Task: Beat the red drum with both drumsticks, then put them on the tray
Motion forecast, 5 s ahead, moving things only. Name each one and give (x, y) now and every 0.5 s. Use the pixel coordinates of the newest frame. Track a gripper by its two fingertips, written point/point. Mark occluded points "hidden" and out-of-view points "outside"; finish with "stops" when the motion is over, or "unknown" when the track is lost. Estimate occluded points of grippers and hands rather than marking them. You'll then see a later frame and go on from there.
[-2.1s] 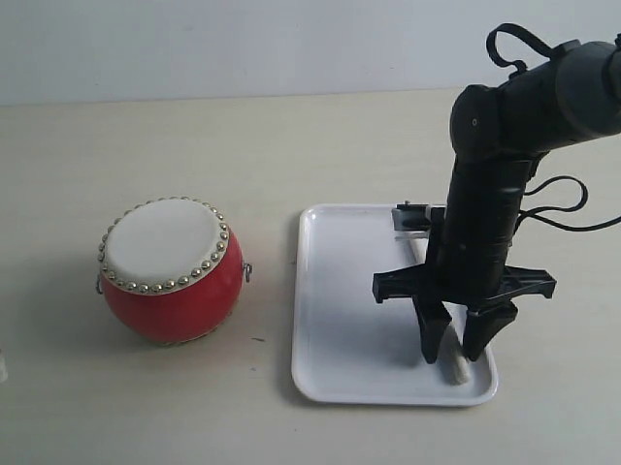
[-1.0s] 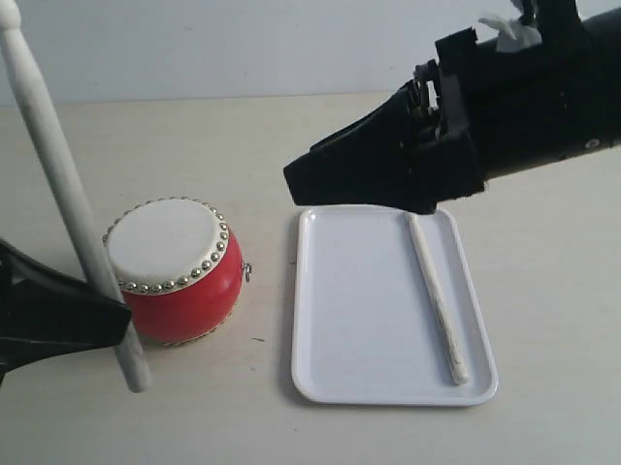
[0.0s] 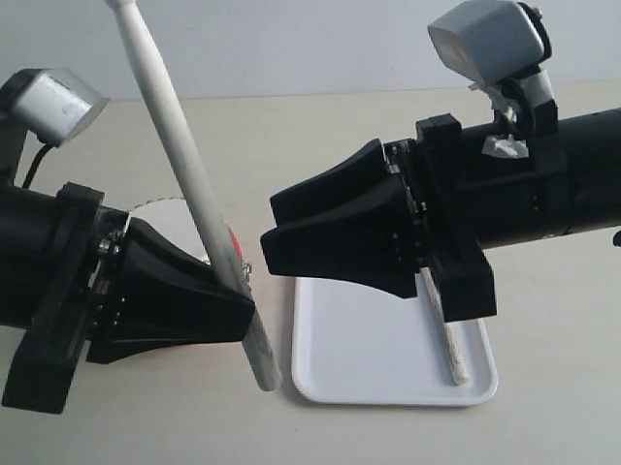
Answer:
white wooden drumstick: (193, 186) (211, 180) (217, 166) (247, 185) (261, 191) (266, 191) (281, 187) (359, 187) (363, 215) (358, 261) (348, 286)
robot's left gripper: (252, 302)/(257, 319) (271, 296)/(276, 312) (279, 276)/(285, 291) (304, 294)/(309, 309) (320, 295)/(326, 310) (331, 306)/(337, 323) (328, 294)/(347, 346) (244, 312)/(257, 348) (173, 261)/(173, 262) outside outside
robot's right gripper: (258, 256)/(269, 214) (256, 253)/(264, 209) (256, 253)/(264, 208) (256, 252)/(264, 207) (256, 250)/(263, 207) (257, 240)/(260, 221) (257, 232)/(260, 217) (344, 166)/(358, 166) (353, 235)/(367, 238) (338, 244)/(352, 248) (319, 293)/(334, 297)

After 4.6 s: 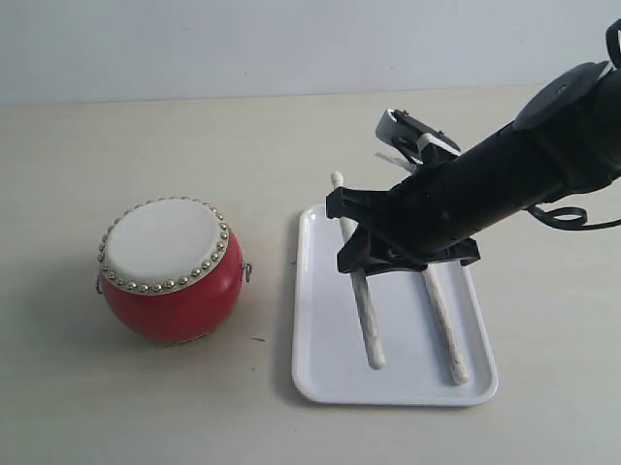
white wooden drumstick: (357, 270) (345, 290) (339, 303) (337, 310) (338, 316) (352, 317) (360, 317) (368, 317) (377, 318) stops
robot's right gripper: (340, 263)/(354, 268) (324, 287)/(339, 292) (325, 294)/(347, 301) (304, 227)/(352, 239) (336, 53)/(392, 44) (346, 22)/(404, 14) stops

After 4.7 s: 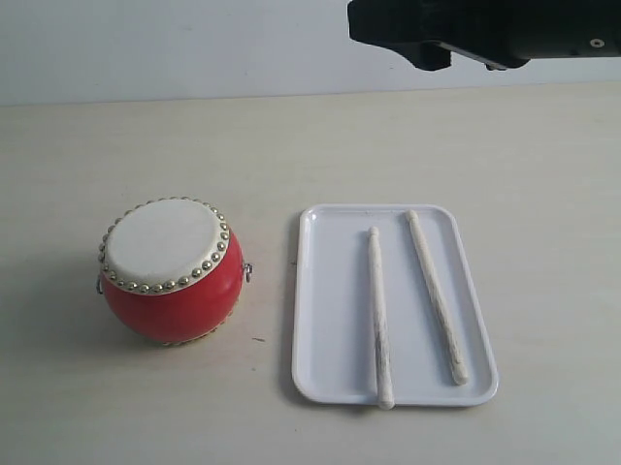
robot's right gripper: (346, 22)/(404, 14) (346, 22)/(404, 14) (346, 22)/(404, 14) (346, 22)/(404, 14) outside outside outside outside outside stops

